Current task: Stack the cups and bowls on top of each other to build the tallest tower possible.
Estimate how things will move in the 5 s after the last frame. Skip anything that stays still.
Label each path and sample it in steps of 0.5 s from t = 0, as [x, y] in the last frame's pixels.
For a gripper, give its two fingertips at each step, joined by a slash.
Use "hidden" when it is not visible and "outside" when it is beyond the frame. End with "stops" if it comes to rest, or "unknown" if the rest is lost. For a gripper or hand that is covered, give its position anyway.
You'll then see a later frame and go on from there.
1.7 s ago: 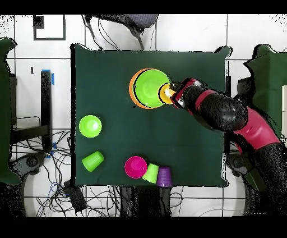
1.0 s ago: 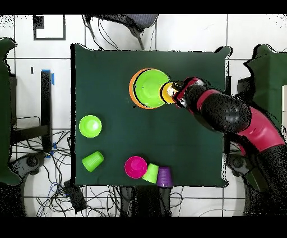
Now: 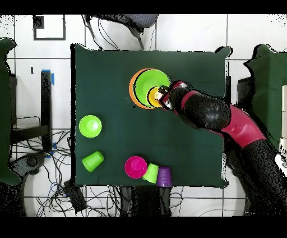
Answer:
small yellow bowl: [158, 97] [158, 98] [159, 98] [159, 99] [158, 100] [157, 101] [157, 102] [157, 102] [155, 102] [144, 102] [139, 101]
large green bowl: [152, 88] [152, 88] [153, 89] [155, 90] [157, 93] [158, 94] [159, 94] [158, 94] [158, 97] [148, 98] [144, 100]
gripper: [161, 89]/[161, 89] [160, 92]/[160, 92] [163, 90]/[163, 90] [164, 90]/[164, 90] [162, 94]/[162, 94] [161, 95]/[161, 95] [160, 95]/[160, 95] [160, 95]/[160, 95] [158, 95]/[158, 95] [148, 95]/[148, 95] [142, 95]/[142, 95]

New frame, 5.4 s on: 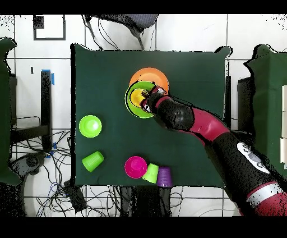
small yellow bowl: [139, 98] [140, 96] [144, 93] [147, 94] [148, 94] [147, 93] [147, 92] [150, 90] [155, 88] [155, 87] [146, 91]
large green bowl: [144, 99] [145, 96] [148, 93] [151, 94] [152, 94] [152, 93] [152, 93] [153, 92] [155, 89] stops
gripper: [144, 93]/[144, 93] [145, 91]/[145, 91] [148, 88]/[148, 88] [152, 89]/[152, 89] [152, 89]/[152, 89] [152, 88]/[152, 88] [153, 88]/[153, 88] [154, 86]/[154, 86] [162, 80]/[162, 80] [161, 80]/[161, 80] [150, 83]/[150, 83]

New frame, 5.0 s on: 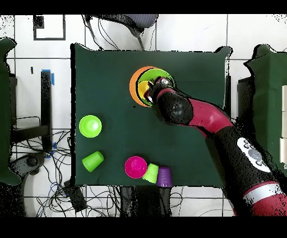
gripper: [150, 83]/[150, 83] [148, 86]/[148, 86] [151, 86]/[151, 86] [151, 86]/[151, 86] [151, 86]/[151, 86] [151, 86]/[151, 86] [147, 90]/[154, 82] [147, 90]/[153, 82] [151, 86]/[158, 78] [160, 80]/[167, 71] [169, 78]/[176, 69]

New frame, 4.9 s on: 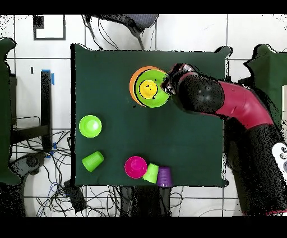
gripper: [167, 78]/[174, 69] [178, 74]/[185, 66] [188, 72]/[195, 64] [191, 76]/[198, 68] [194, 77]/[201, 69] [197, 78]/[203, 70] [196, 78]/[203, 70] [197, 78]/[203, 70] [197, 78]/[203, 70] [197, 78]/[204, 70] [199, 86]/[206, 78]

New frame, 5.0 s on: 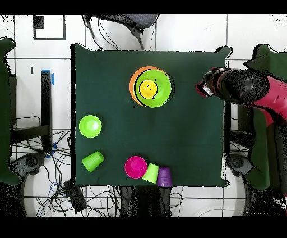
gripper: [199, 86]/[206, 78] [201, 96]/[207, 88] [191, 111]/[197, 103] [181, 128]/[185, 119] [170, 138]/[174, 129] [154, 136]/[158, 127] [141, 140]/[144, 131] [142, 144]/[146, 136] [146, 153]/[149, 145] [145, 156]/[148, 148] [141, 160]/[145, 153]

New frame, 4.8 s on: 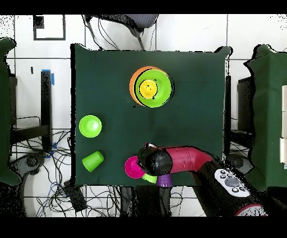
small pink bowl: [136, 167] [136, 167] [136, 167] [136, 167] [136, 167] [137, 167] [140, 168] [140, 168] [141, 174] [142, 171] [149, 160]
light green cup: [151, 173] [151, 173] [151, 173] [151, 173] [151, 173] [153, 174] [156, 174] [159, 175] stops
purple cup: [165, 176] [165, 176] [165, 176] [165, 176] [165, 176] [166, 176] [169, 176] [172, 176] [176, 176] [181, 175] hidden
gripper: [142, 158]/[146, 150] [139, 163]/[143, 156] [139, 167]/[142, 160] [140, 166]/[143, 158] [141, 166]/[144, 159] [143, 168]/[146, 161] [144, 170]/[148, 163] [144, 169]/[147, 163] [144, 167]/[144, 167] [145, 166]/[145, 166] [154, 155]/[154, 155]

